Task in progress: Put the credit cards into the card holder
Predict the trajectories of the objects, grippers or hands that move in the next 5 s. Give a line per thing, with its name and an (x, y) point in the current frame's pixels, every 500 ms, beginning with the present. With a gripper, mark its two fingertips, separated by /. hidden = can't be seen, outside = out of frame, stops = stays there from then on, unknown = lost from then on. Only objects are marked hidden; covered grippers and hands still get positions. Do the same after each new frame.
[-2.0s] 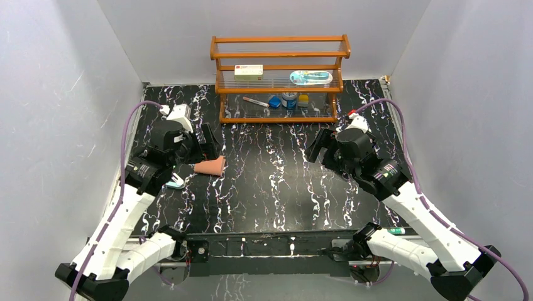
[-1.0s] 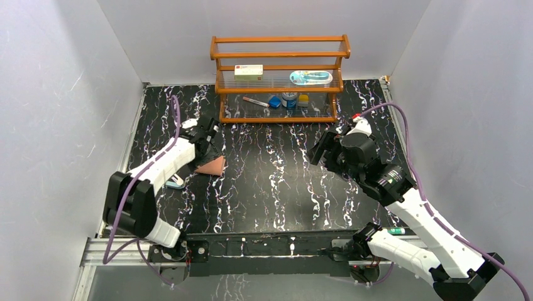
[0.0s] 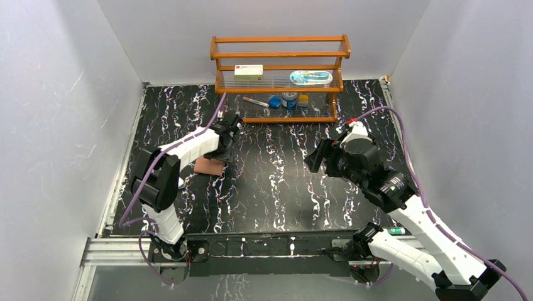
brown leather card holder: (210, 165) (221, 173) (246, 187) (270, 200) (276, 205) (277, 205) (277, 205) (277, 206) (274, 206) (272, 181) (270, 188)
robot's left gripper: (210, 158)/(222, 161) (211, 162)/(213, 162) (251, 158)/(252, 158) (270, 182)/(271, 182) (261, 189)/(268, 187) (237, 163)/(248, 166) (220, 163)/(232, 167) (214, 157)/(228, 162) (213, 157)/(227, 161) (211, 158)/(225, 161) (225, 176)/(237, 175)
robot's right gripper: (306, 158)/(328, 161) (307, 157)/(329, 159) (302, 160)/(323, 163) (301, 161)/(323, 164) (295, 173)/(309, 176) (289, 184)/(296, 185) (278, 199)/(286, 199) (272, 201)/(280, 199) (279, 201)/(279, 201) (275, 194)/(275, 194) (273, 184)/(273, 184)

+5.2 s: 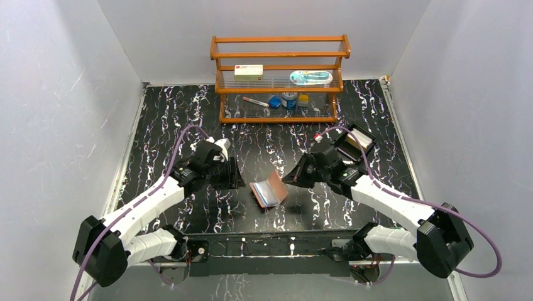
brown leather card holder: (269, 190) (279, 188) (281, 186) (283, 186) (283, 186) (284, 187) (286, 186) (287, 186) (288, 186) (287, 185) (279, 186)
robot's left gripper: (234, 186)/(245, 185) (255, 185)/(266, 182) (254, 191)/(265, 189) (256, 193)/(266, 191) (261, 186)/(271, 184) (267, 181)/(277, 180) (269, 184)/(278, 182) (272, 184)/(280, 182) (276, 185)/(279, 184) (277, 185)/(278, 184) (264, 184)/(265, 183)
robot's right gripper: (283, 180)/(283, 180) (289, 182)/(289, 182) (288, 187)/(288, 187) (298, 188)/(298, 188) (305, 189)/(305, 189) (307, 189)/(307, 189) (309, 190)/(309, 190) (312, 190)/(312, 190) (312, 191)/(312, 191) (311, 192)/(314, 194) (289, 181)/(297, 185)

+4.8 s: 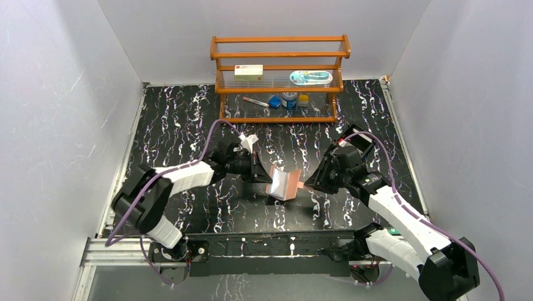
brown leather card holder: (284, 183) (270, 193) (269, 194) (272, 196) (273, 196) (276, 196) (276, 194) (272, 197) stops
robot's left gripper: (272, 181)/(272, 181) (259, 190)/(260, 189) (257, 191)/(259, 191) (258, 193)/(259, 193) (261, 192)/(262, 192) (263, 191)/(264, 191) (261, 189)/(262, 189) (257, 194)/(258, 194) (254, 196)/(255, 196) (253, 196)/(256, 196) (254, 194)/(261, 192)
robot's right gripper: (305, 184)/(311, 187) (275, 185)/(284, 187) (265, 188)/(277, 190) (280, 200)/(285, 200) (278, 199)/(284, 200) (269, 194)/(281, 195) (262, 195)/(277, 197) (273, 197)/(288, 199) (281, 193)/(293, 195) (270, 194)/(271, 194) (265, 197)/(266, 198)

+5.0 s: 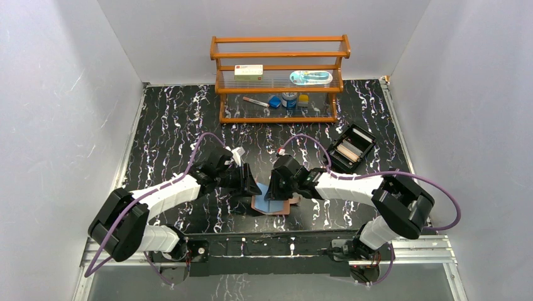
robot's right gripper: (265, 198)/(267, 198) (269, 200)/(272, 201) (277, 199)/(281, 199) (306, 150)/(313, 149) (337, 146)/(354, 139) (340, 156)/(355, 145) (341, 156)/(356, 144) (346, 149)/(359, 138) (351, 144)/(364, 134) (354, 143)/(366, 134) (357, 138)/(366, 132)

